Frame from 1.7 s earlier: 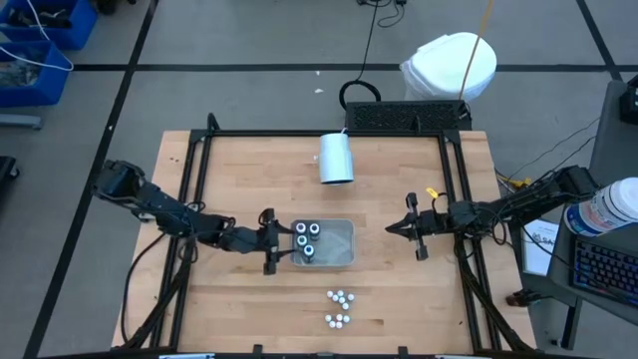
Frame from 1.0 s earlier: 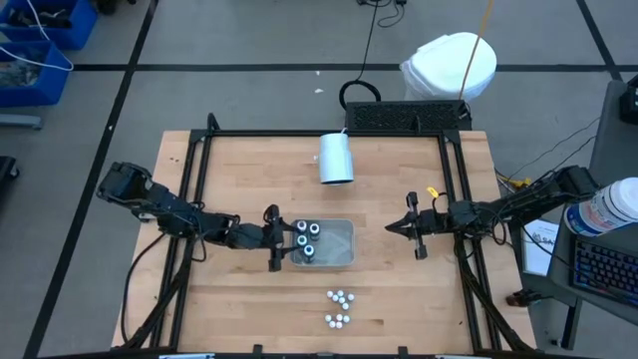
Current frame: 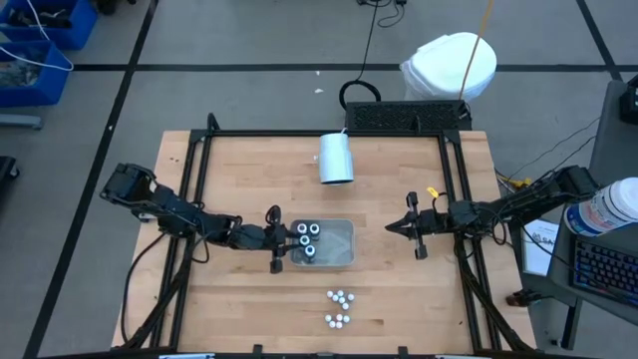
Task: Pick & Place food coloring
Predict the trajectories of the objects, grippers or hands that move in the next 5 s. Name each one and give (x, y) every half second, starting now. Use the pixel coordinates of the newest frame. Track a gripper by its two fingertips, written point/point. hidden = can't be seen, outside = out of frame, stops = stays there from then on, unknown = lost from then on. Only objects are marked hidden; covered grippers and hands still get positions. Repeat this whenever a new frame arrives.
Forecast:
robot's left gripper: (302, 238)/(303, 245) (301, 246)/(301, 248) (297, 238)/(297, 240) (290, 241)/(290, 241) (292, 246)/(292, 246) (293, 247)/(293, 247) (292, 250)/(293, 254) (286, 247)/(287, 252) stops
robot's right gripper: (385, 228)/(385, 228) (385, 228)/(385, 228) (361, 245)/(361, 245) (338, 258)/(338, 257) (328, 254)/(328, 254) (325, 254)/(325, 252) (319, 261)/(319, 245) (315, 258)/(315, 242) (309, 247)/(305, 234) (315, 247)/(308, 239) (309, 240)/(302, 232)

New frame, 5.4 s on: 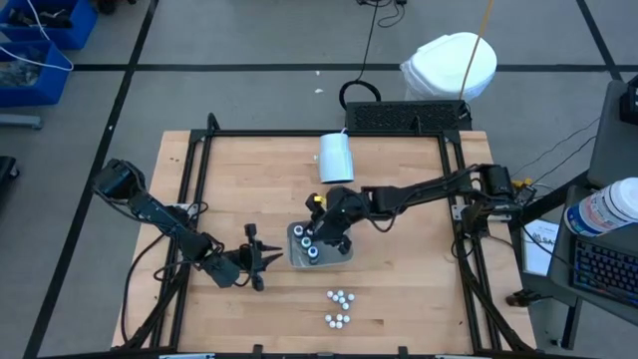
robot's left gripper: (283, 249)/(284, 254) (283, 249)/(284, 254) (291, 248)/(291, 253) (302, 239)/(299, 244) (319, 229)/(308, 243) (316, 232)/(304, 242) (315, 236)/(303, 247) stops
robot's right gripper: (308, 240)/(303, 232) (307, 241)/(302, 234) (328, 228)/(328, 228) (362, 226)/(362, 226) (369, 226)/(369, 226) stops

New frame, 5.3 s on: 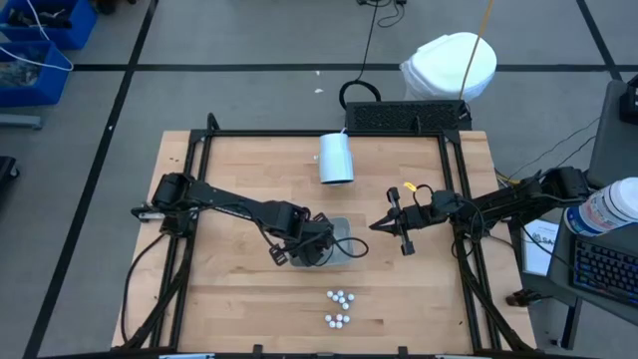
robot's left gripper: (312, 241)/(305, 246) (311, 241)/(305, 245) (307, 240)/(301, 244) (301, 244)/(296, 247) (304, 243)/(299, 247) (301, 242)/(296, 247) (300, 240)/(290, 254) (295, 241)/(287, 255) (280, 237)/(273, 251) (277, 230)/(275, 246) (291, 239)/(289, 254)

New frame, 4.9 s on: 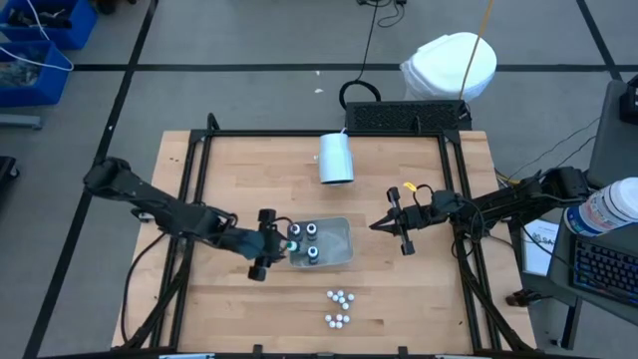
green food coloring bottle: (297, 247) (295, 249) (297, 250) (300, 251) (304, 251) (308, 250) stops
robot's left gripper: (290, 240)/(287, 255) (293, 240)/(290, 255) (294, 239)/(292, 254) (298, 240)/(296, 255) (294, 246)/(293, 250) (301, 251)/(301, 251) (294, 258)/(294, 259) (287, 268)/(286, 269) (285, 273)/(284, 274) stops
robot's right gripper: (368, 226)/(368, 226) (368, 226)/(368, 226) (368, 226)/(368, 226) (368, 226)/(368, 226) (368, 226)/(368, 226) (368, 227)/(368, 227) (358, 238)/(358, 238) (330, 253)/(328, 241) (327, 255)/(325, 243) stops

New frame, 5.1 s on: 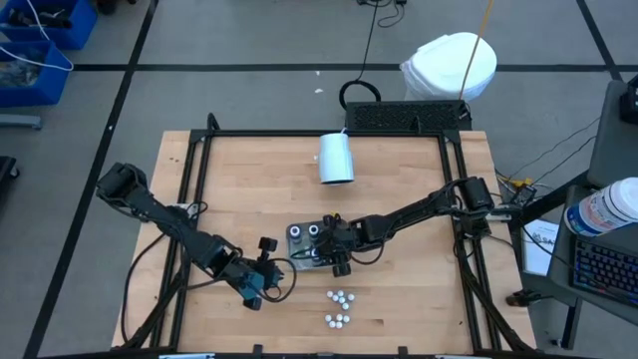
green food coloring bottle: (311, 248) (312, 246) (312, 241) (321, 249) (339, 276) (337, 270) (328, 266) (326, 263) stops
robot's left gripper: (285, 275)/(284, 277) (285, 275)/(284, 278) (289, 277)/(288, 280) (304, 277)/(303, 280) (304, 275)/(304, 280) (321, 252)/(320, 280) (325, 257)/(322, 282) (322, 250)/(316, 270) (326, 253)/(317, 270) (325, 251)/(320, 263) (324, 255)/(320, 264)
robot's right gripper: (325, 251)/(324, 243) (323, 246)/(322, 240) (320, 239)/(320, 233) (326, 251)/(325, 243) (345, 280)/(343, 273) (337, 272)/(335, 265) (330, 268)/(329, 260) (329, 262)/(328, 255) stops

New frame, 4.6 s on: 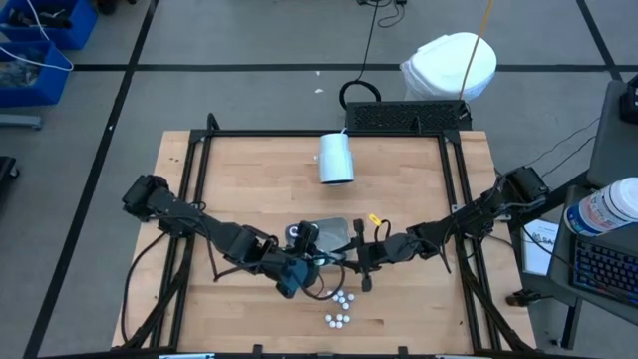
robot's left gripper: (324, 252)/(320, 263) (323, 256)/(320, 265) (318, 261)/(314, 270) (307, 247)/(303, 255) (303, 242)/(299, 251) (294, 239)/(289, 247) (292, 243)/(286, 249) (294, 241)/(288, 248) (294, 245)/(289, 251) (296, 247)/(291, 254) (292, 243)/(286, 252)
robot's right gripper: (330, 260)/(329, 253) (330, 261)/(329, 253) (331, 267)/(329, 251) (338, 271)/(336, 249) (343, 273)/(341, 253) (342, 268)/(341, 248) stops

